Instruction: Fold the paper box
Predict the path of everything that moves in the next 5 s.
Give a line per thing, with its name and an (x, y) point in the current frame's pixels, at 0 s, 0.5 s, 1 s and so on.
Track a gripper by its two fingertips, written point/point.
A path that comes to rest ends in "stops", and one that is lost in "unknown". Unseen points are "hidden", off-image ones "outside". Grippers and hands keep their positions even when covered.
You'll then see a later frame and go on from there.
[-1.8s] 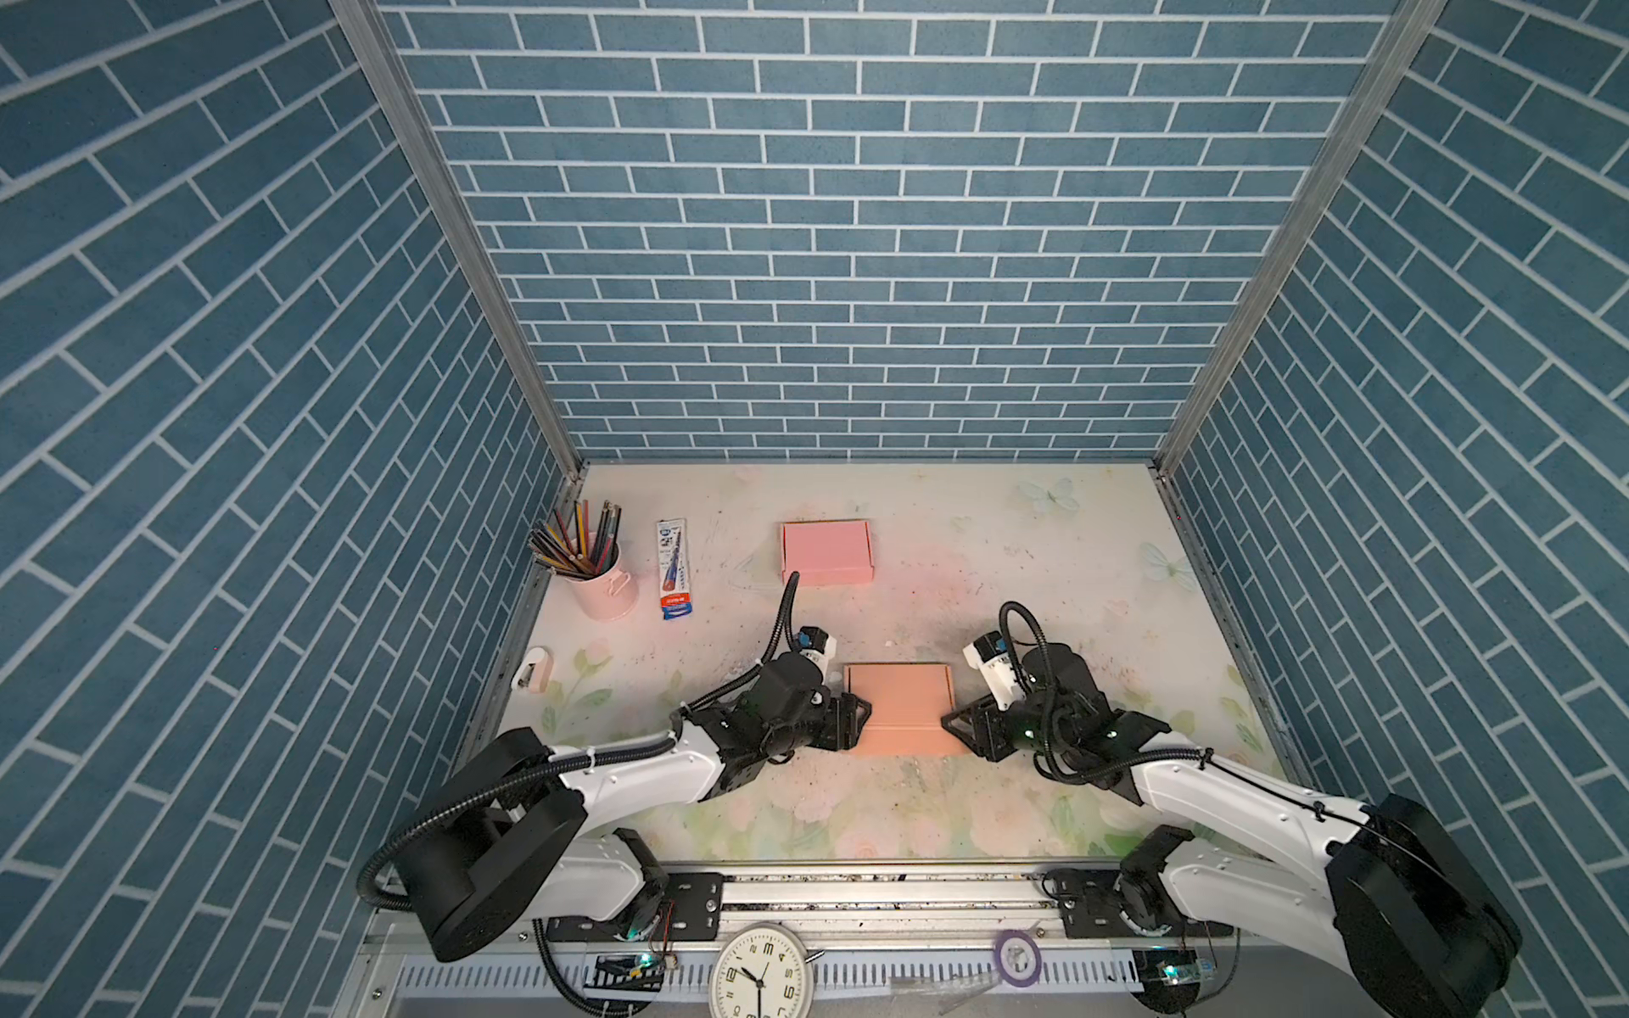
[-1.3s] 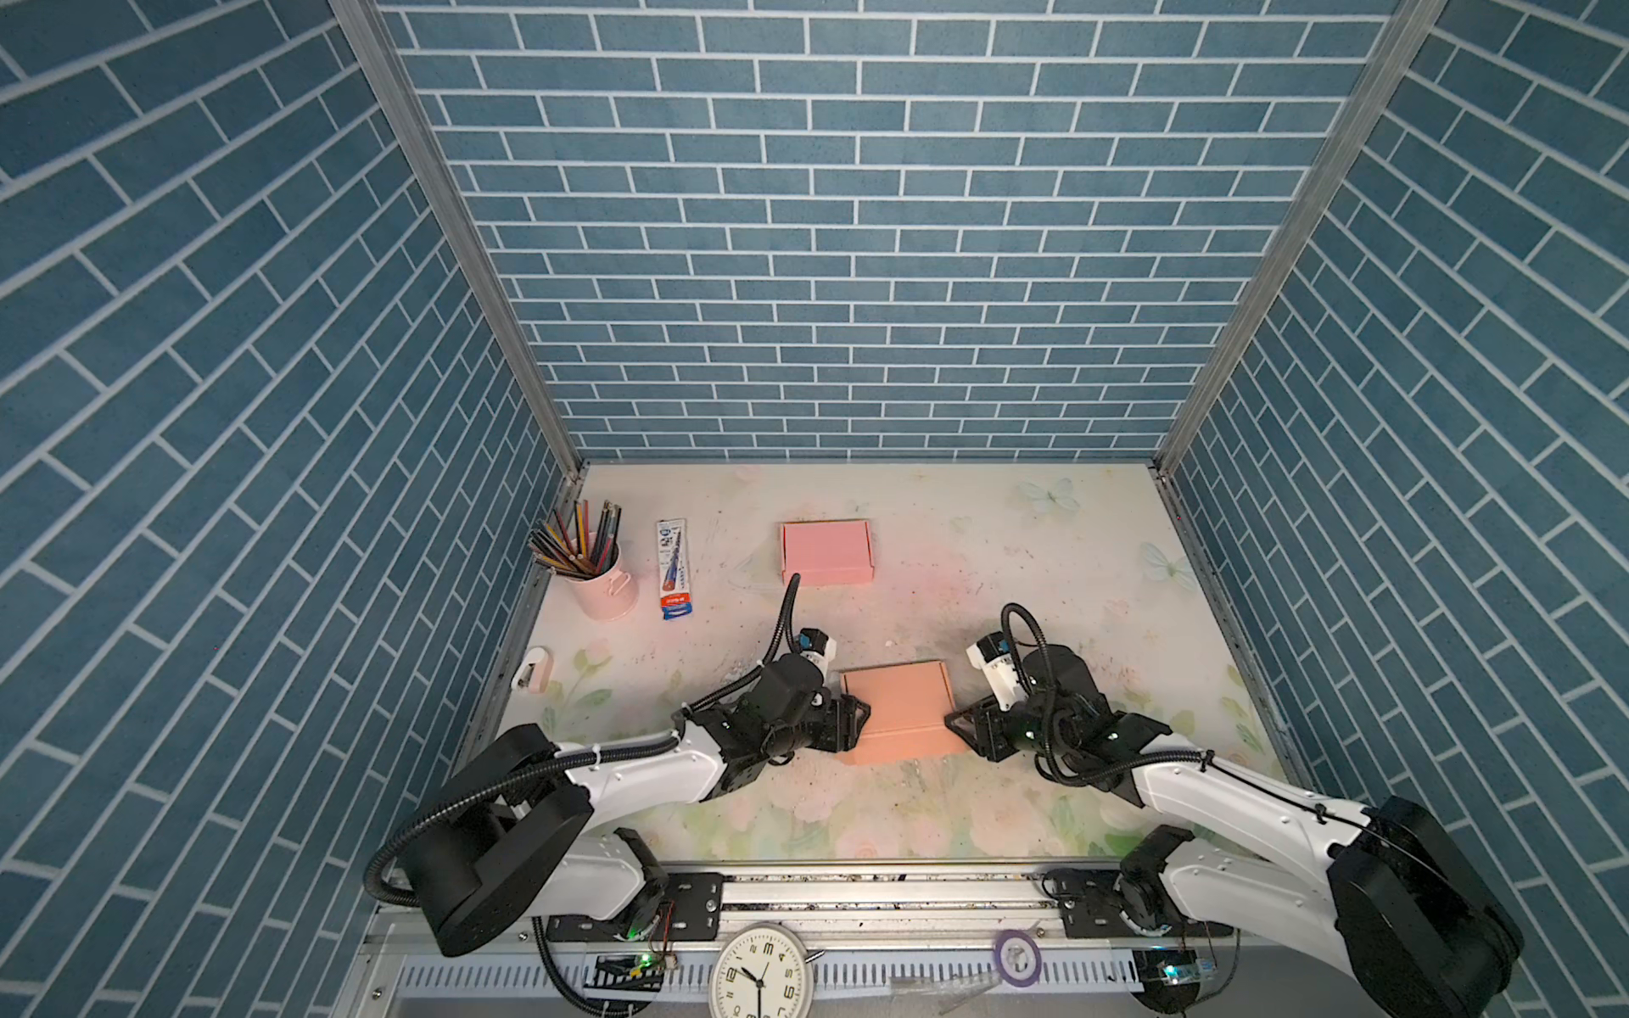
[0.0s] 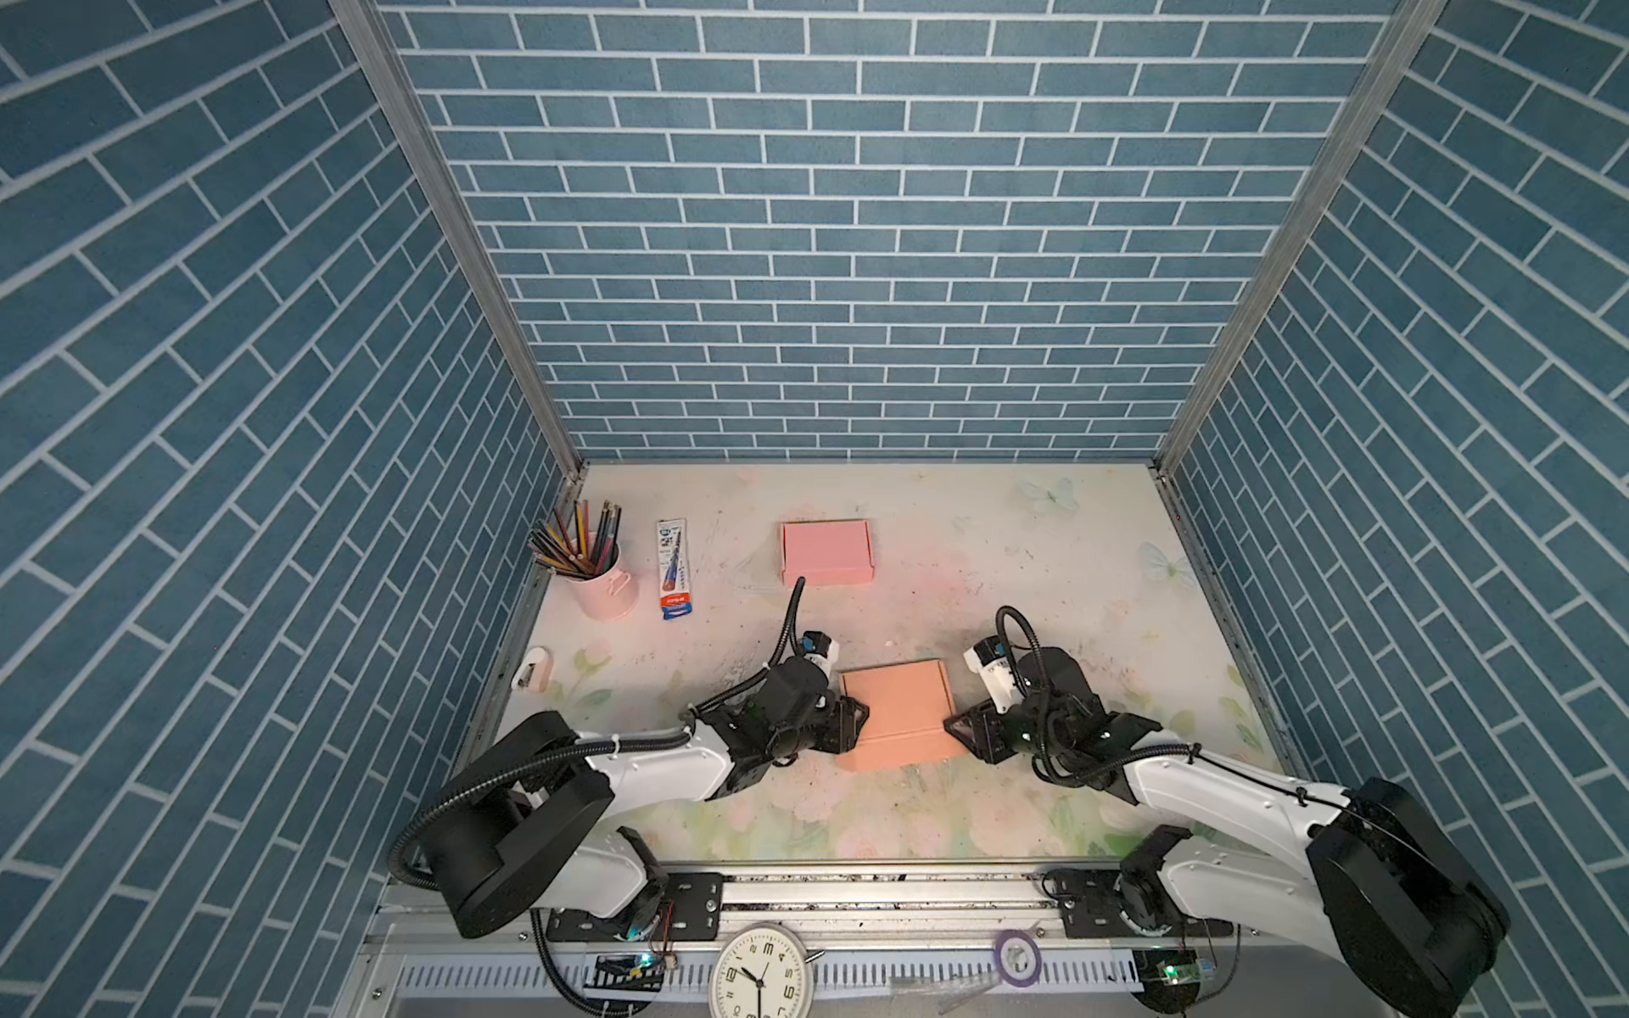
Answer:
robot's left gripper: (836, 708)/(867, 713) (828, 705)/(865, 711) (833, 717)/(876, 729) (837, 742)/(880, 755) (847, 748)/(889, 760) (852, 753)/(893, 765) (853, 754)/(893, 765) (853, 757)/(887, 766) stops

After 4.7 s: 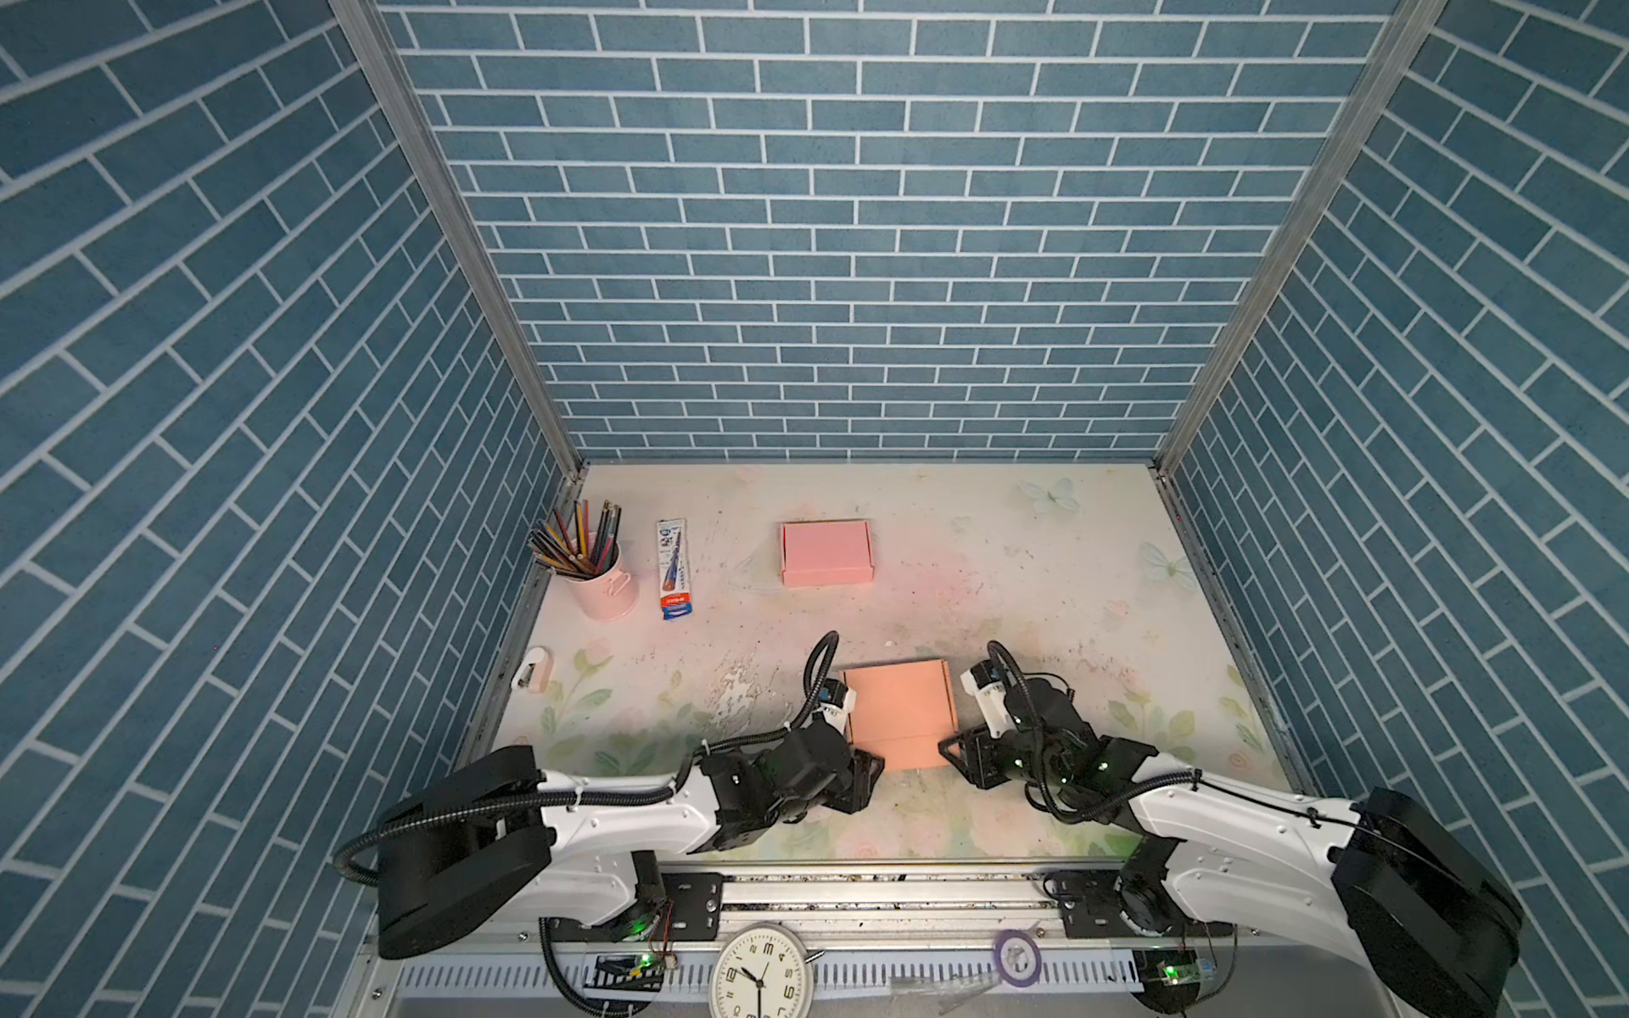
robot's left gripper: (850, 755)/(882, 764) (838, 751)/(872, 761) (827, 705)/(863, 714) (837, 653)/(874, 661) (826, 673)/(866, 679) (841, 692)/(873, 695) (847, 681)/(878, 684) (845, 671)/(877, 674) (832, 685)/(873, 693) (839, 711)/(879, 720) (841, 720)/(880, 729)
robot's right gripper: (940, 748)/(957, 743) (939, 747)/(964, 740) (945, 735)/(973, 727) (947, 724)/(976, 715) (943, 705)/(971, 698) (928, 702)/(953, 695) (923, 693)/(948, 687) (919, 687)/(948, 680) (934, 693)/(966, 686) (933, 718)/(963, 709) (926, 731)/(955, 723)

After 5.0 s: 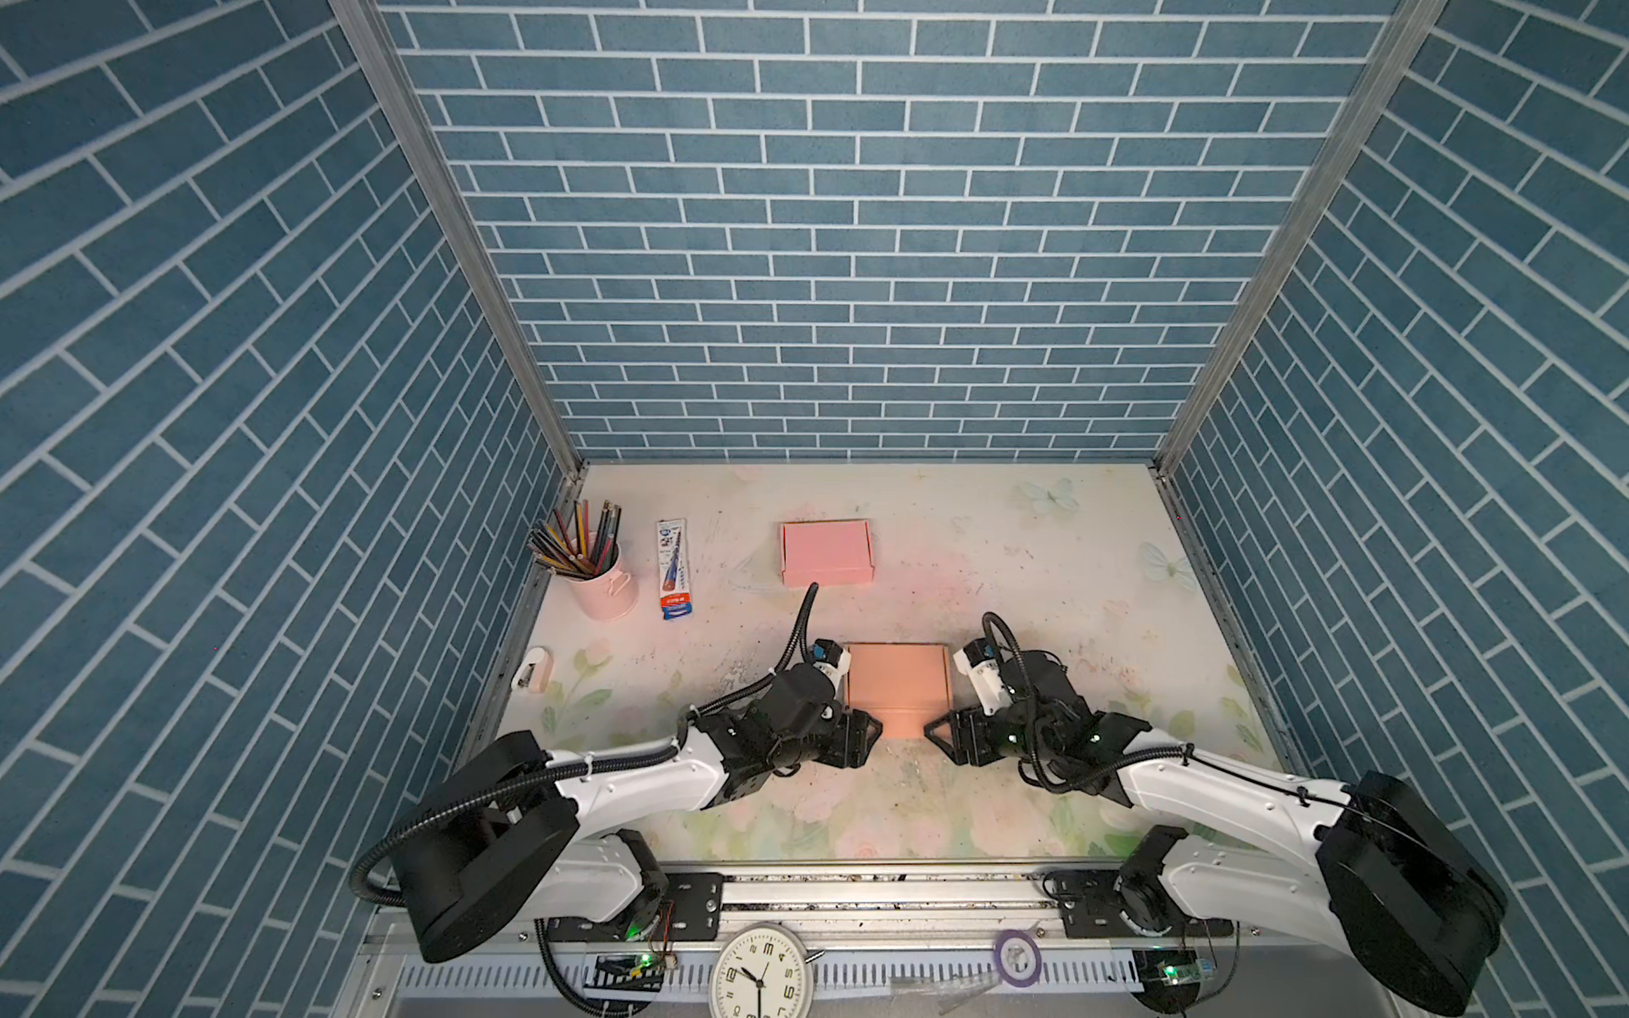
robot's right gripper: (926, 731)/(955, 723) (925, 733)/(951, 726) (927, 733)/(949, 728) (929, 734)/(948, 730) (930, 734)/(948, 730) (933, 733)/(951, 729) (934, 732)/(957, 726) (952, 693)/(982, 688) (938, 699)/(964, 693) (932, 703)/(952, 697) (932, 710)/(951, 704)

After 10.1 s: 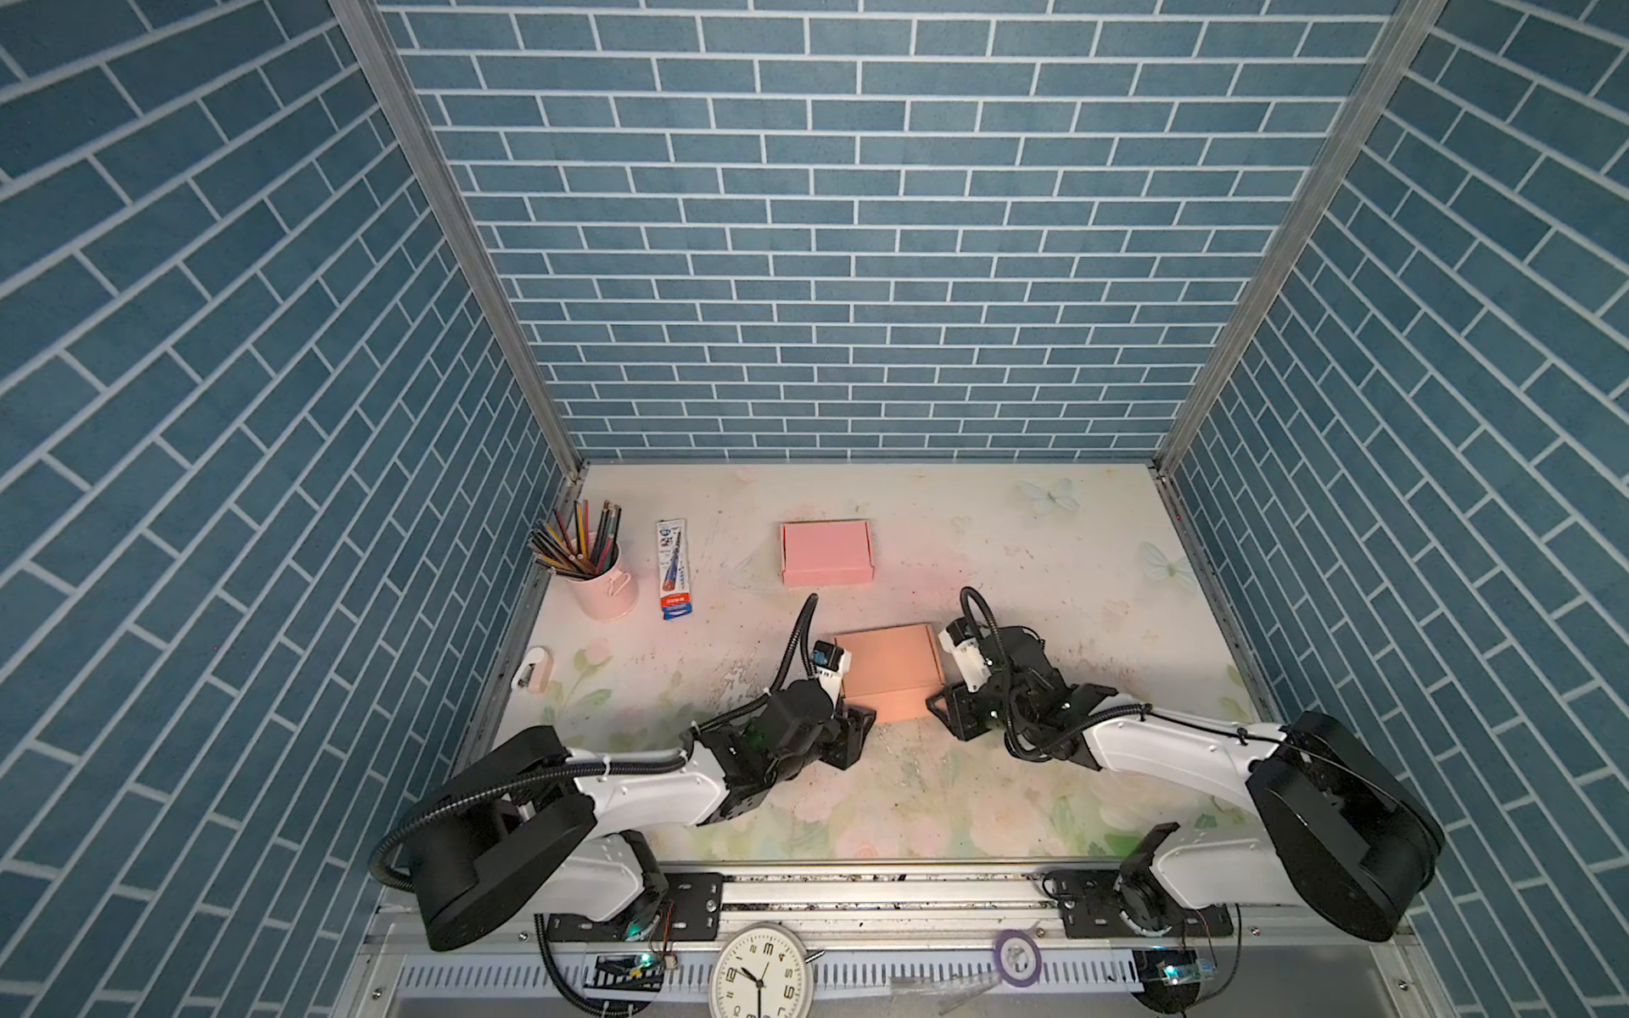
robot's left gripper: (843, 704)/(874, 715) (833, 683)/(864, 691) (829, 661)/(860, 666) (832, 659)/(862, 663) (828, 660)/(862, 664) (817, 621)/(859, 624) (843, 620)/(882, 625) (849, 641)/(883, 644) (847, 681)/(882, 686) (862, 702)/(897, 710) (869, 707)/(905, 716)
robot's right gripper: (928, 704)/(945, 697) (927, 705)/(944, 698) (926, 705)/(944, 698) (926, 702)/(943, 695) (927, 695)/(948, 688) (933, 680)/(957, 672) (944, 704)/(963, 696) (948, 715)/(967, 709) stops

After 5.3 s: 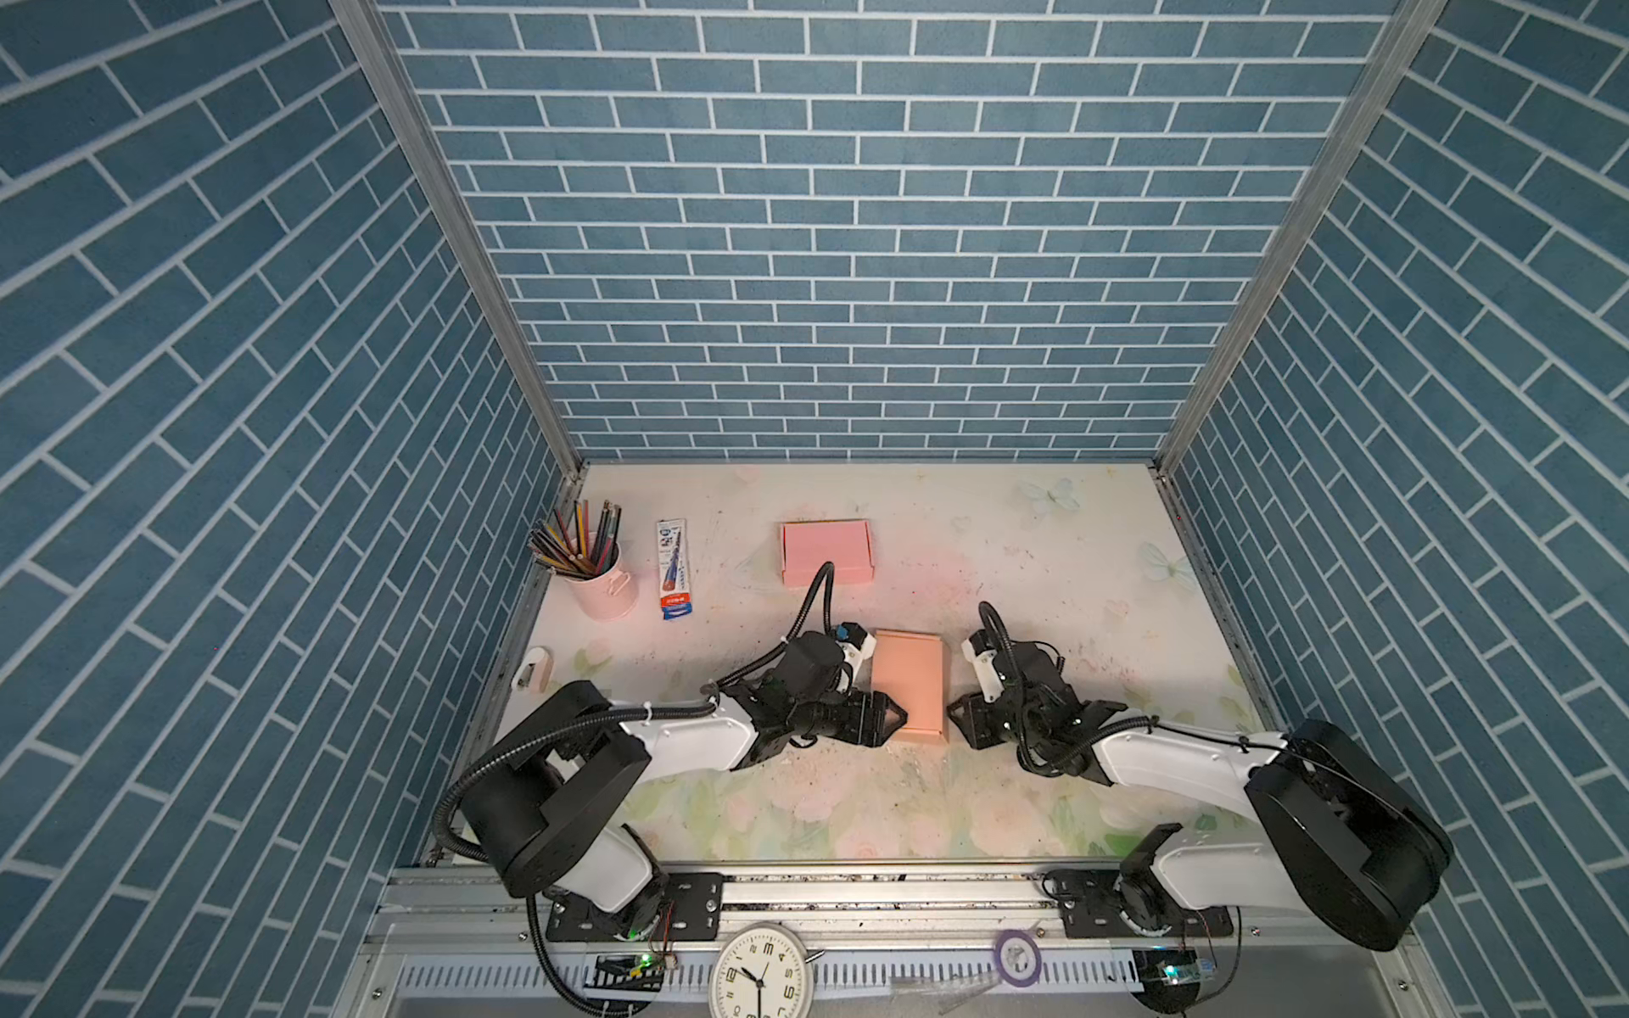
robot's left gripper: (871, 710)/(906, 719) (866, 715)/(902, 722) (859, 722)/(895, 729) (850, 692)/(886, 697) (860, 669)/(895, 673) (871, 662)/(904, 667) (872, 664)/(906, 668) (843, 695)/(881, 700) (853, 719)/(893, 728) (868, 724)/(904, 733) (870, 726)/(907, 734)
robot's right gripper: (947, 712)/(963, 708) (936, 714)/(952, 709) (942, 716)/(958, 711) (956, 689)/(970, 687) (942, 669)/(954, 667) (937, 663)/(949, 661) (940, 664)/(951, 662) (958, 695)/(971, 692) (949, 724)/(962, 721) (942, 729)/(954, 726) (940, 733)/(952, 729)

